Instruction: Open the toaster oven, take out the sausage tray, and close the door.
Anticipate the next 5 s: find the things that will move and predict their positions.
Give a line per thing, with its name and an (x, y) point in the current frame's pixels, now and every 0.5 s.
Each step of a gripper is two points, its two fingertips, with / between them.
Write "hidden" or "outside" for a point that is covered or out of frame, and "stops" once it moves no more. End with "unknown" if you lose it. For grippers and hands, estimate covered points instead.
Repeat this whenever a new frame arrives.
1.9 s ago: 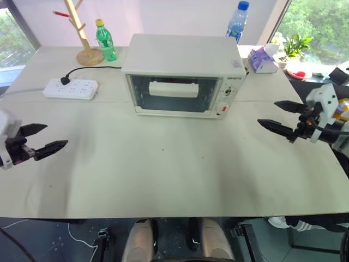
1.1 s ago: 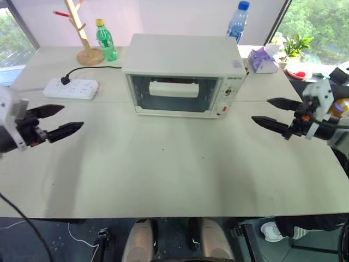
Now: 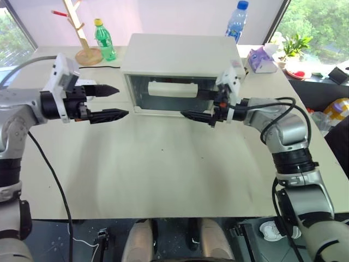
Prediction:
glass toaster oven door: (173, 94) (170, 104) (171, 108) (171, 110) (170, 123) (170, 132) (169, 135) stops
left gripper: (119, 91)/(129, 112) (126, 83)/(136, 104) (138, 86)/(141, 91) (145, 93)/(145, 97) (147, 115)/(147, 118) (143, 116)/(146, 123) (137, 98)/(145, 114) (135, 93)/(145, 111) stops
right gripper: (192, 93)/(181, 112) (187, 108)/(175, 129) (187, 115)/(175, 136) (200, 120)/(188, 139) (238, 129)/(227, 150) (241, 115)/(228, 137) (224, 96)/(207, 119) (202, 90)/(190, 110) (183, 88)/(178, 99) (177, 90)/(175, 95) (176, 88)/(175, 92)

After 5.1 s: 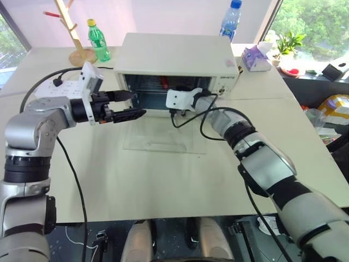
metal baking tray: (168, 80) (167, 82) (167, 93) (168, 103) (170, 114) (168, 121) (162, 128) (165, 130) (158, 130) (131, 138) (88, 152)
red sausage: (164, 80) (163, 83) (163, 93) (164, 103) (165, 112) (163, 119) (158, 126) (163, 127) (176, 124) (162, 115) (117, 119)
left gripper: (135, 94)/(146, 111) (139, 90)/(147, 105) (139, 88)/(147, 102) (128, 96)/(137, 109) (118, 104)/(127, 116) (129, 120)/(132, 126) (149, 132)/(147, 136) (148, 134)/(146, 138) (145, 137)/(144, 141) (123, 147)/(123, 151) (87, 168)/(88, 171)
right gripper: (176, 87)/(176, 91) (175, 91)/(174, 94) (174, 104)/(174, 108) (178, 114)/(179, 118) (181, 123)/(184, 129) (181, 129)/(184, 134) (177, 135)/(181, 140) (179, 137)/(184, 142) (188, 130)/(188, 146) (225, 126)/(218, 145) (221, 135)/(215, 150)

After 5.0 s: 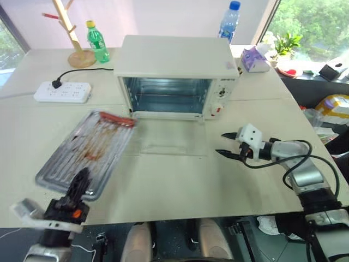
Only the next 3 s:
glass toaster oven door: (166, 135) (167, 135) (173, 94) stops
metal baking tray: (88, 152) (64, 151) (59, 148) (94, 150) (145, 140) (173, 135) (173, 144)
red sausage: (117, 119) (94, 116) (91, 116) (133, 129) (181, 132) (206, 137) (203, 148)
left gripper: (87, 168)/(88, 171) (64, 168)/(65, 171) (57, 164)/(58, 168) (86, 160)/(85, 164) (128, 145)/(127, 148) (156, 138)/(154, 140) (157, 144)/(155, 146)
right gripper: (221, 135)/(215, 150) (203, 133)/(198, 148) (204, 103)/(194, 118) (213, 135)/(211, 153) (230, 131)/(223, 156) (243, 136)/(230, 158) (244, 134)/(229, 156)

